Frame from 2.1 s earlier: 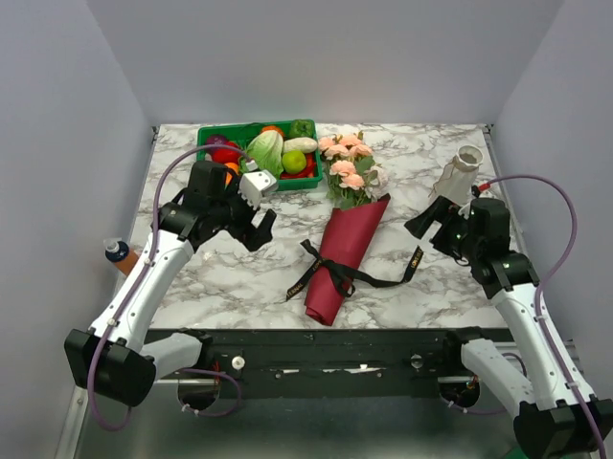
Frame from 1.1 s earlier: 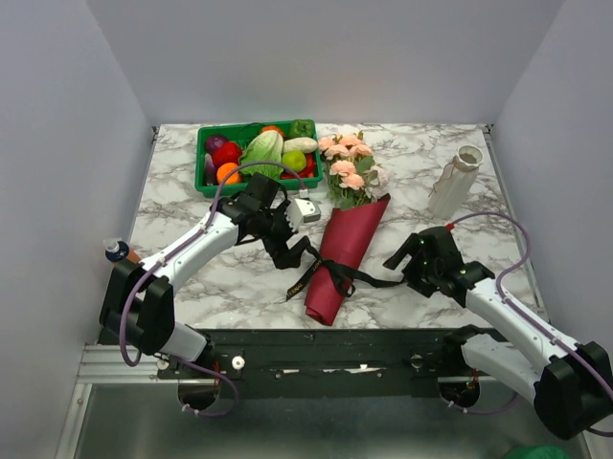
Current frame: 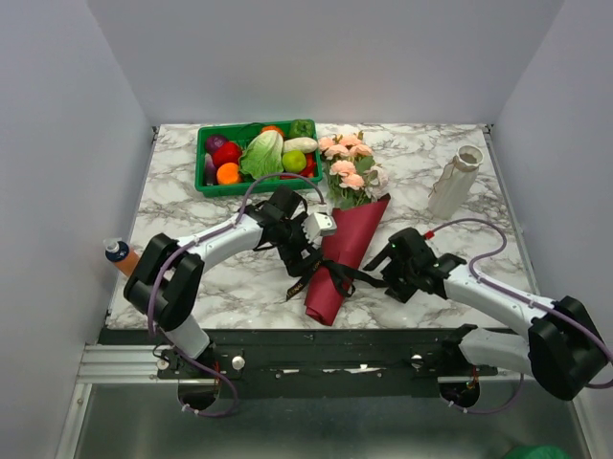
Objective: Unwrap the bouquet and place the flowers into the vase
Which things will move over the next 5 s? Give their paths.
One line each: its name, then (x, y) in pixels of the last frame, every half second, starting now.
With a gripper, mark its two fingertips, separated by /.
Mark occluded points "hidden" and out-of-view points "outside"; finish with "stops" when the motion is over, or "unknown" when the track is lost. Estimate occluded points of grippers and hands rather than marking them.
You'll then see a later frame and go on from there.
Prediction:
robot's left gripper: (300, 250)/(309, 275) (307, 252)/(312, 268) (303, 257)/(303, 257) (295, 253)/(299, 264) (295, 257)/(302, 278) (299, 261)/(301, 269) (299, 261)/(299, 261) (291, 258)/(291, 258) (290, 258)/(290, 258) (286, 253)/(286, 253) (284, 255)/(284, 255)
robot's right gripper: (366, 269)/(385, 290) (357, 272)/(373, 292) (371, 270)/(371, 270) (364, 264)/(385, 278) (377, 292)/(403, 303) (379, 295)/(404, 303) (367, 283)/(392, 288) (359, 275)/(382, 275) (355, 274)/(355, 274) (349, 277)/(372, 274) (344, 265)/(362, 263)

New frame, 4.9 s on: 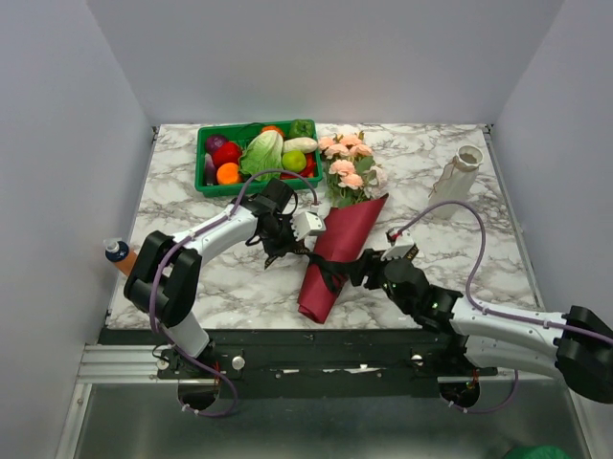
black ribbon with gold lettering: (341, 265) (340, 265) (337, 264) (334, 263) (326, 256) (317, 249) (322, 260) (327, 266) stops
robot's left gripper: (284, 255)/(284, 255) (283, 255)/(283, 255) (282, 258)/(282, 258) (281, 258)/(281, 258) (281, 257)/(281, 257) (238, 228)/(238, 228) (198, 222)/(211, 231) (256, 220)/(271, 245) (283, 243)/(294, 268) (228, 204)/(251, 219) (207, 213)/(232, 229)
robot's right gripper: (347, 262)/(365, 260) (331, 272)/(347, 269) (324, 263)/(337, 261) (318, 260)/(329, 258) (324, 254)/(324, 254) (367, 241)/(367, 241) (427, 267)/(427, 267) (429, 235)/(457, 249) (365, 244)/(395, 237) (297, 295)/(319, 271) (299, 315)/(317, 290)

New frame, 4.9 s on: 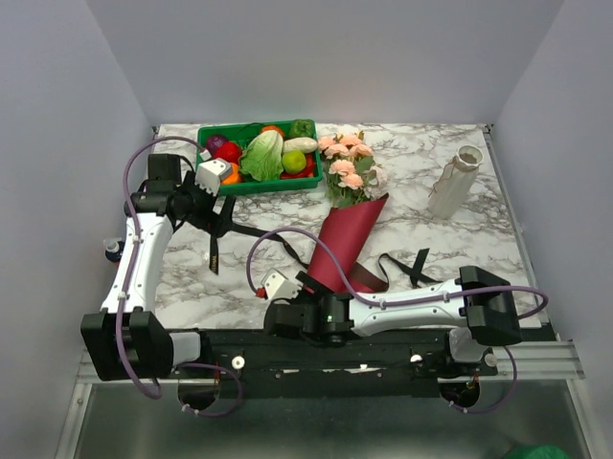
dark red wrapping paper: (343, 257) (343, 257) (343, 257) (343, 257) (344, 257) (343, 255) (344, 253) (343, 251) (346, 248) (351, 244) (351, 244)
robot's left gripper: (208, 210)/(233, 226) (206, 218)/(231, 235) (207, 221)/(232, 238) (207, 224)/(231, 241) (207, 225)/(232, 243) (208, 223)/(232, 240) stops
robot's right gripper: (298, 314)/(316, 289) (307, 314)/(324, 291) (307, 311)/(324, 289) (294, 314)/(313, 292) (307, 307)/(326, 287) (304, 304)/(322, 285) (306, 296)/(325, 280) (301, 300)/(320, 284) (309, 295)/(328, 279) (314, 276)/(336, 267) (320, 258)/(351, 256)

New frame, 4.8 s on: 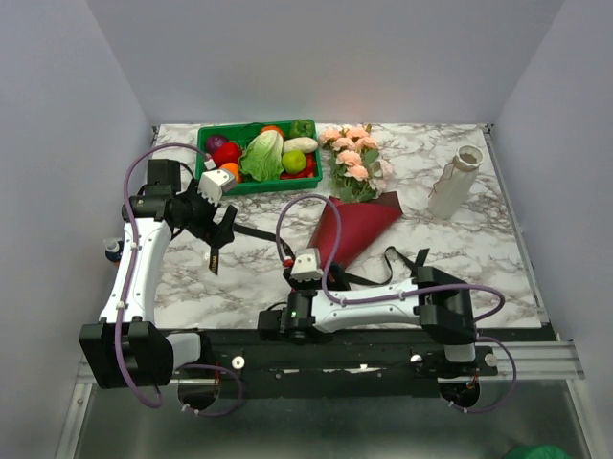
dark red wrapping paper: (351, 241) (352, 249) (365, 253) (371, 267) (371, 267) (371, 267) (371, 267) (370, 267) (362, 263) (351, 260) (347, 260)
robot's left gripper: (210, 220)/(233, 238) (210, 220)/(234, 238) (212, 221)/(235, 240) (237, 222)/(257, 244) (234, 212)/(255, 235) (231, 215)/(253, 238) (249, 223)/(270, 248) (260, 222)/(282, 248) (219, 183)/(254, 197) (194, 177)/(232, 186) (273, 200)/(293, 219)
robot's right gripper: (315, 266)/(341, 263) (325, 258)/(359, 257) (321, 273)/(355, 269) (384, 214)/(412, 224) (376, 253)/(397, 263) (376, 253)/(390, 261) (383, 267)/(390, 272) (372, 246)/(372, 246) (287, 223)/(287, 223) (250, 214)/(271, 212) (360, 181)/(380, 183)

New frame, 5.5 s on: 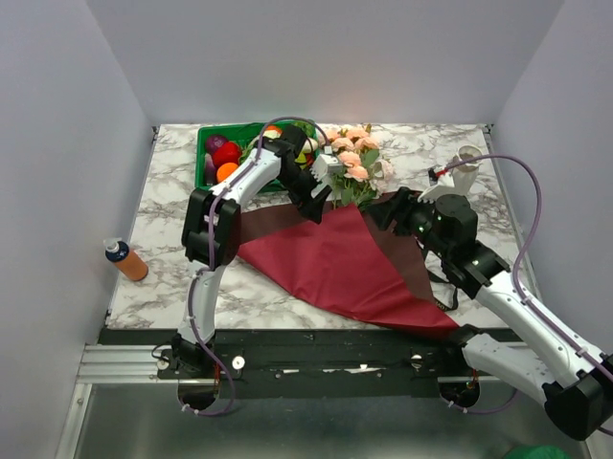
dark red wrapping paper: (347, 260) (347, 260) (347, 260) (346, 260) (341, 263) (335, 275) (332, 296) (332, 305) stops
peach flower stem: (345, 218) (345, 218) (345, 218) (345, 218) (345, 218) (345, 218) (345, 217) (352, 220) (363, 225) (396, 207) (482, 79)
robot's left gripper: (310, 207)/(320, 222) (316, 216)/(323, 229) (318, 226)/(318, 226) (316, 218)/(316, 218) (288, 271)/(288, 271) (266, 328)/(263, 334) (267, 296)/(252, 336) (288, 244)/(291, 284) (278, 245)/(290, 275) (264, 249)/(279, 272) (253, 228)/(271, 247)
robot's right gripper: (368, 206)/(387, 208) (373, 206)/(389, 207) (371, 207)/(386, 208) (373, 207)/(388, 209) (372, 205)/(389, 208) (359, 213)/(374, 216) (340, 219)/(355, 220) (346, 222)/(346, 222) (351, 223)/(351, 223) (382, 235)/(382, 235) (458, 72)/(458, 72)

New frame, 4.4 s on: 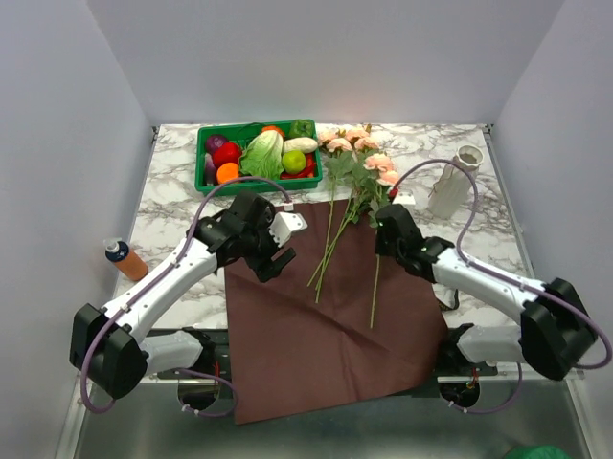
peach flower stem: (379, 230) (465, 103) (517, 31) (518, 40) (518, 50) (518, 55) (519, 63) (502, 106) (473, 125) (457, 130) (456, 131)
robot's left gripper: (265, 251)/(279, 274) (253, 230)/(271, 249) (251, 213)/(269, 230) (251, 206)/(268, 221) (245, 206)/(263, 221) stops
robot's right gripper: (380, 237)/(380, 237) (449, 80)/(449, 80) (521, 52)/(521, 52) (517, 80)/(517, 80) (515, 80)/(515, 80) (514, 78)/(514, 78) (507, 91)/(507, 91) (496, 97)/(522, 109) (430, 115)/(466, 123) (353, 185)/(383, 183) (320, 201)/(343, 198)

